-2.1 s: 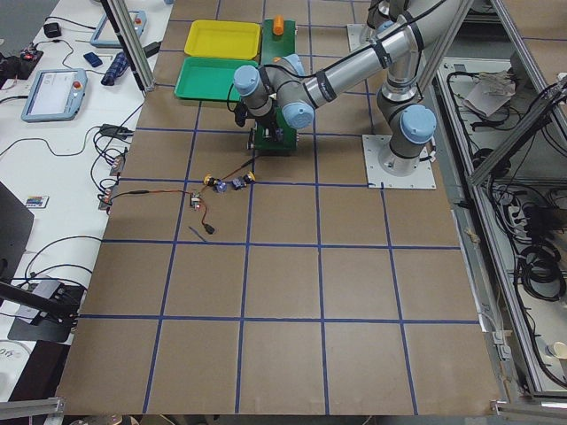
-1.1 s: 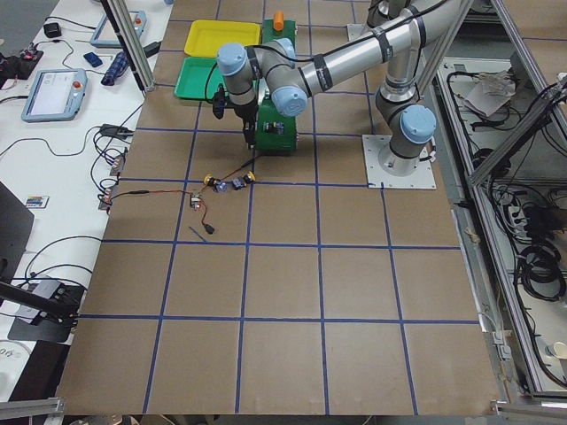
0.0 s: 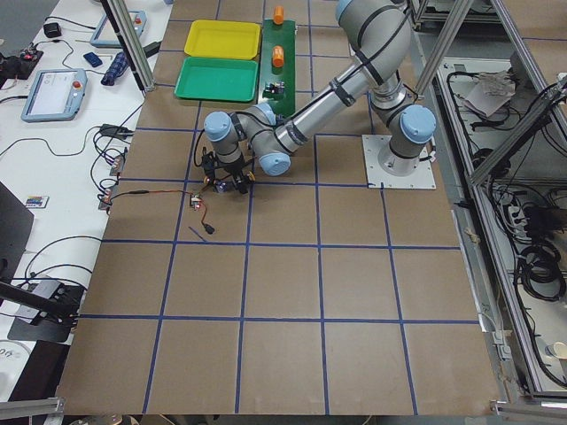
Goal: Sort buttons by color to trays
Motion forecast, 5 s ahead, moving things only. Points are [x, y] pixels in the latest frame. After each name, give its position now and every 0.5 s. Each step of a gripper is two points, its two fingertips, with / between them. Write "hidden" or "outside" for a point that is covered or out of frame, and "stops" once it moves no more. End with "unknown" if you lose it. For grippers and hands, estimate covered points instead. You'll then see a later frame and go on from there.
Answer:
yellow push button: [243, 181] [247, 168] [252, 156] [257, 144] [265, 139] [273, 134] [273, 132] [273, 130] [273, 127] [273, 124] [274, 121]
orange cylinder: [277, 57] [278, 54] [278, 51] [278, 48] [278, 46] [278, 43] [278, 41] [278, 39] [278, 37] stops
robot's left gripper: [246, 192]/[240, 173] [245, 191]/[240, 177] [243, 184]/[241, 175] [253, 154]/[252, 145] [262, 136]/[264, 127] [268, 138]/[271, 130] [268, 141]/[272, 123] [255, 137]/[261, 119] [234, 153]/[244, 134] [219, 184]/[230, 165] [214, 190]/[226, 172]

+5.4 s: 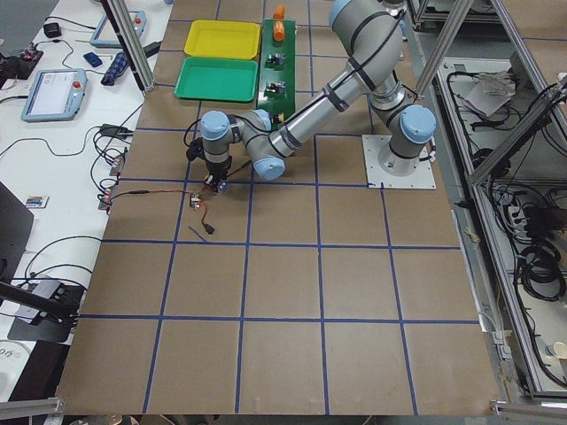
yellow push button: [274, 119] [274, 115] [274, 112] [274, 109] [274, 106] [274, 103] [275, 99] [275, 96] [275, 92] [275, 89] [275, 87]
yellow push button: [214, 183] [214, 180] [229, 158] [245, 134] [254, 130] [262, 127] [271, 123] [271, 120] [271, 117] [271, 114] [271, 110]
orange cylinder: [278, 31] [278, 29] [278, 26] [278, 24] [278, 22] [278, 19] [278, 17] hidden hidden hidden hidden
robot's left gripper: [216, 190]/[225, 178] [217, 183]/[222, 177] [228, 159]/[232, 152] [256, 137]/[258, 130] [273, 136]/[275, 128] [274, 138]/[277, 120] [271, 130]/[274, 111] [275, 115]/[277, 96] [279, 114]/[281, 95] [279, 114]/[282, 95] [280, 108]/[282, 89]
robot's right gripper: outside outside outside outside outside outside outside outside outside [255, 4]/outside [268, 18]/[266, 5]

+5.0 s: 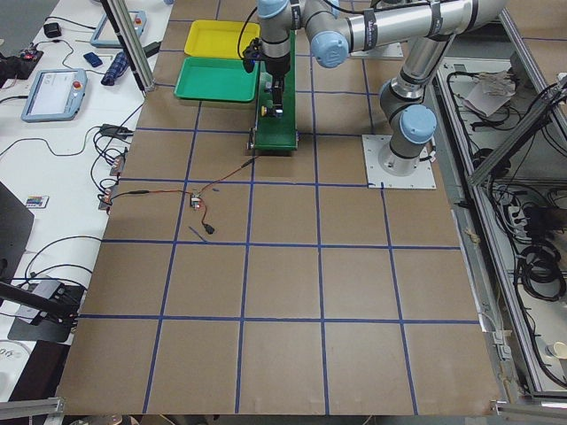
yellow push button: [275, 87] [275, 84] [275, 82] [275, 79] [276, 77] [276, 75] [276, 72] [276, 70] [276, 67] [276, 64] [276, 62]
yellow push button: [271, 111] [271, 108] [272, 105] [272, 102] [272, 99] [272, 97] [272, 94] [272, 91] [272, 88] [272, 85] [272, 83]
green push button: hidden hidden hidden hidden hidden hidden [261, 17] [245, 30] [226, 48] [218, 63] [212, 65]
robot's left gripper: [280, 109]/[282, 90] [286, 99]/[287, 81] [287, 97]/[288, 79] [285, 97]/[286, 79] [284, 97]/[285, 79] [284, 98]/[285, 80] [283, 98]/[285, 80] [283, 95]/[285, 77] [286, 90]/[288, 72] stops
robot's right gripper: [267, 18]/[265, 5] [275, 24]/[274, 13] [278, 28]/[277, 20] [276, 31]/[275, 22] [274, 29]/[274, 22] [273, 23]/[272, 18] [256, 10]/[256, 6] [236, 27]/[235, 22] [221, 50]/[220, 45] [212, 56]/[212, 49] [224, 51]/[222, 39]

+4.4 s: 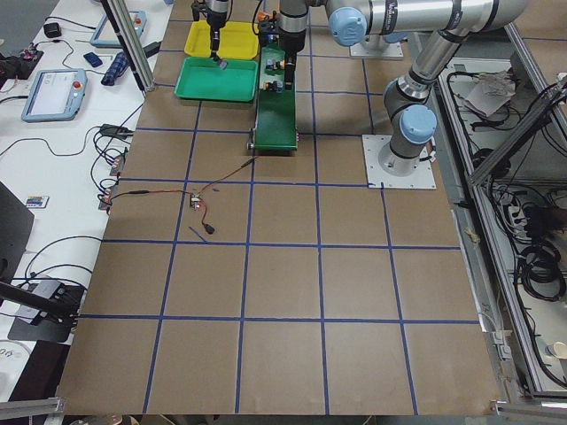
yellow push button: [276, 65] [276, 63] [276, 60] [276, 58] [276, 54] [276, 52] [276, 50] [276, 48] [276, 46] hidden hidden
yellow push button: [272, 86] [272, 83] [272, 81] [272, 78] [273, 75] [273, 72] [273, 69] [273, 66] [274, 64] [274, 61] [274, 59]
green push button: [219, 62] [213, 65] [207, 68] stops
green push button: hidden hidden hidden hidden hidden hidden hidden hidden [241, 31] [236, 46] [228, 65]
robot's right gripper: [214, 56]/[213, 50] [220, 53]/[219, 42] [240, 36]/[239, 23] [261, 25]/[261, 12] [273, 27]/[273, 14] [279, 32]/[279, 22] [279, 27]/[279, 23] [265, 18]/[266, 14] [247, 28]/[248, 24] [233, 54]/[235, 50] [228, 69]/[230, 65]

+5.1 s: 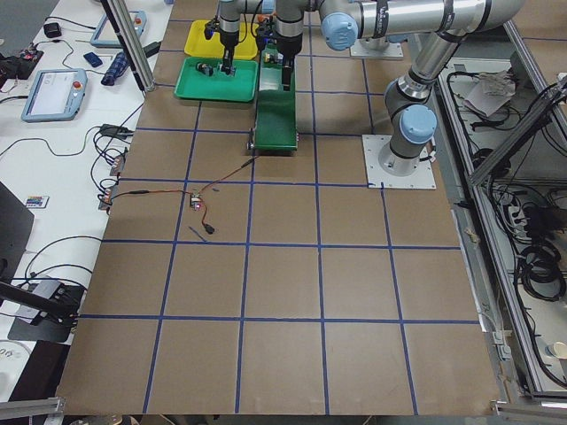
yellow push button: hidden hidden hidden hidden hidden hidden hidden hidden [245, 17] [240, 27] [236, 37]
yellow push button: [274, 58] [274, 56] [274, 53] [274, 51] [274, 48] [274, 45] hidden hidden hidden hidden hidden
robot's right gripper: [228, 72]/[230, 68] [223, 73]/[226, 66] [227, 42]/[229, 30] [251, 19]/[251, 6] [272, 24]/[272, 12] [276, 31]/[276, 20] [274, 31]/[274, 25] [258, 18]/[258, 13] [239, 24]/[240, 19] [235, 30]/[236, 21] [248, 22]/[248, 10]

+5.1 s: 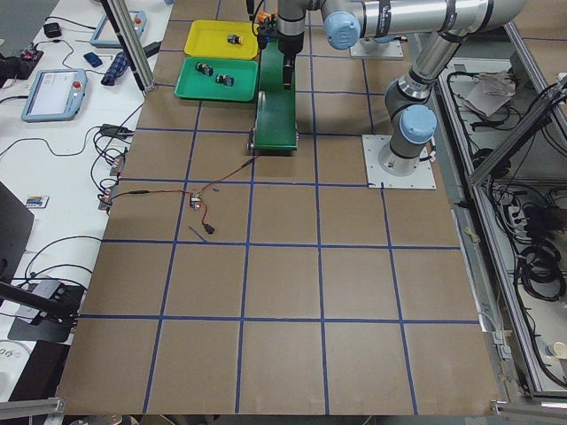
yellow push button: hidden hidden hidden hidden [265, 18] [250, 22] [230, 31] [228, 47] stops
robot's right gripper: [252, 20]/[253, 9] [274, 27]/[274, 16] [278, 31]/[277, 21] [275, 32]/[275, 24] [271, 28]/[271, 22] [253, 20]/[253, 15] [227, 34]/[228, 29] [225, 44]/[226, 37] [228, 29]/[229, 17] [240, 7]/outside outside

